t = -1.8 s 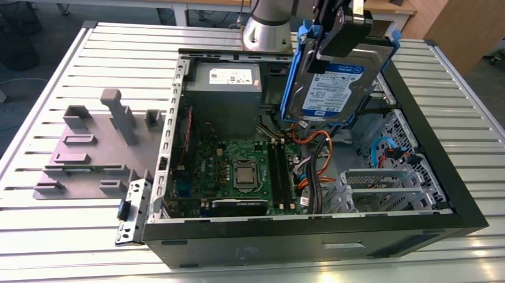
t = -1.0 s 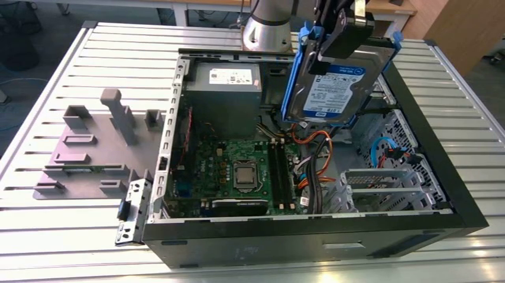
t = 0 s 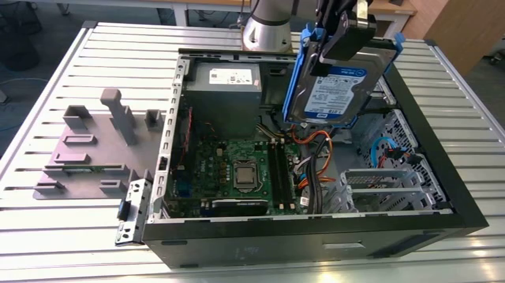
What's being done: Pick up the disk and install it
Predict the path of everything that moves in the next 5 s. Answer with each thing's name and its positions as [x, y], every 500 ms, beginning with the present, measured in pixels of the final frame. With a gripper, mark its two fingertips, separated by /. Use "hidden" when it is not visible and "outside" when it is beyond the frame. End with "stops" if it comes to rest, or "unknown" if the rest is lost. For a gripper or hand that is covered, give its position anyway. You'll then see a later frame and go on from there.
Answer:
hard disk in blue caddy: [338, 81] [339, 81] [340, 82] [340, 83] [341, 83] [341, 84] [342, 85] [343, 86] [344, 87] stops
gripper: [319, 63]/[322, 77] [320, 64]/[322, 77] [320, 64]/[323, 78] [321, 65]/[324, 78] [322, 65]/[325, 79] [323, 66]/[326, 80] [324, 67]/[327, 81] [325, 69]/[328, 83] [326, 71]/[329, 85] stops

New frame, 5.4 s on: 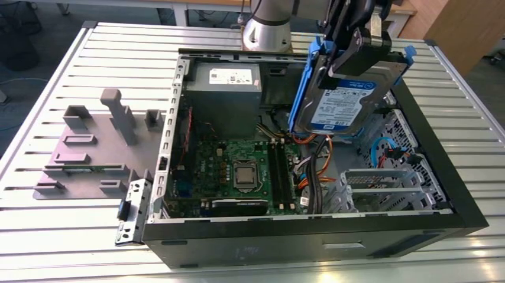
hard disk in blue caddy: [346, 91] [346, 92] [347, 93] [347, 94] [348, 95] [348, 96] [349, 97] stops
gripper: [327, 74]/[330, 89] [327, 76]/[331, 90] [328, 77]/[331, 91] [328, 78]/[332, 93] [329, 79]/[332, 94] [329, 80]/[332, 95] [329, 80]/[333, 96] [330, 81]/[333, 97] stops

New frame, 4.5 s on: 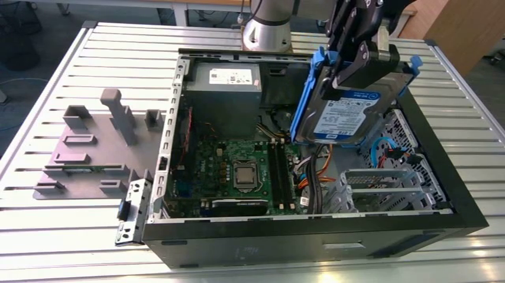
hard disk in blue caddy: [350, 100] [350, 101] [351, 102] [351, 103] [352, 104] [352, 105] [352, 106] [353, 107] stops
gripper: [331, 83]/[334, 99] [331, 85]/[334, 100] [331, 86]/[335, 101] [332, 87]/[335, 102] [332, 88]/[336, 103] [332, 89]/[336, 105] [333, 90]/[337, 106] [333, 91]/[337, 107] stops

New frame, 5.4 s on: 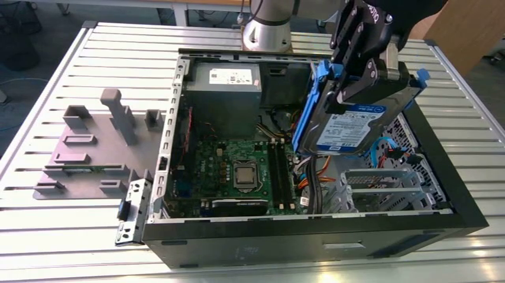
hard disk in blue caddy: [355, 111] [355, 111] [355, 112] [356, 113] [356, 113] [358, 113] [360, 113] [362, 113] [364, 113] [367, 113] [370, 113]
gripper: [335, 95]/[339, 112] [335, 96]/[339, 113] [336, 97]/[340, 114] [336, 98]/[340, 114] [337, 98]/[341, 115] [338, 98]/[342, 115] [340, 98]/[345, 115] [343, 98]/[348, 114] [346, 98]/[350, 114] [348, 98]/[353, 114] [352, 98]/[357, 114]

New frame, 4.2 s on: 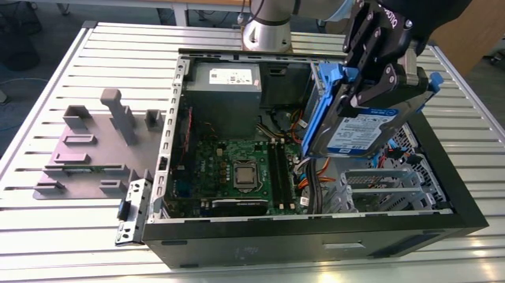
hard disk in blue caddy: [365, 113] [368, 113] [371, 113] [373, 113] [376, 113] [378, 113] [381, 113] [383, 113] [385, 113] stops
gripper: [347, 98]/[351, 114] [350, 98]/[355, 114] [353, 98]/[358, 114] [355, 98]/[360, 114] [358, 98]/[363, 114] [360, 98]/[365, 114] [362, 98]/[368, 114] [365, 98]/[370, 114] [367, 98]/[372, 114] [369, 98]/[375, 114] [371, 98]/[377, 114]

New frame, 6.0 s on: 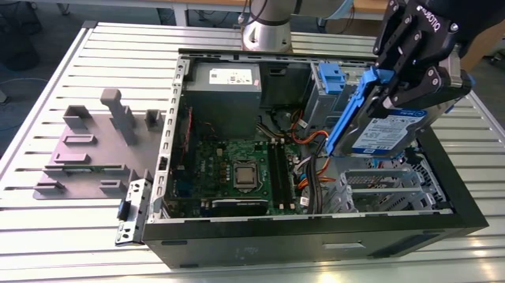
hard disk in blue caddy: [393, 114] [395, 114] [396, 114] [398, 114] [400, 114] [402, 114] [404, 114] [405, 114] [406, 115] [408, 116] [409, 119]
gripper: [375, 98]/[381, 114] [377, 98]/[383, 114] [379, 97]/[385, 114] [381, 97]/[387, 114] [383, 97]/[389, 114] [385, 97]/[391, 114] [386, 97]/[393, 114] [388, 97]/[395, 114] [390, 97]/[396, 114] [390, 99]/[397, 115] [392, 102]/[399, 119]

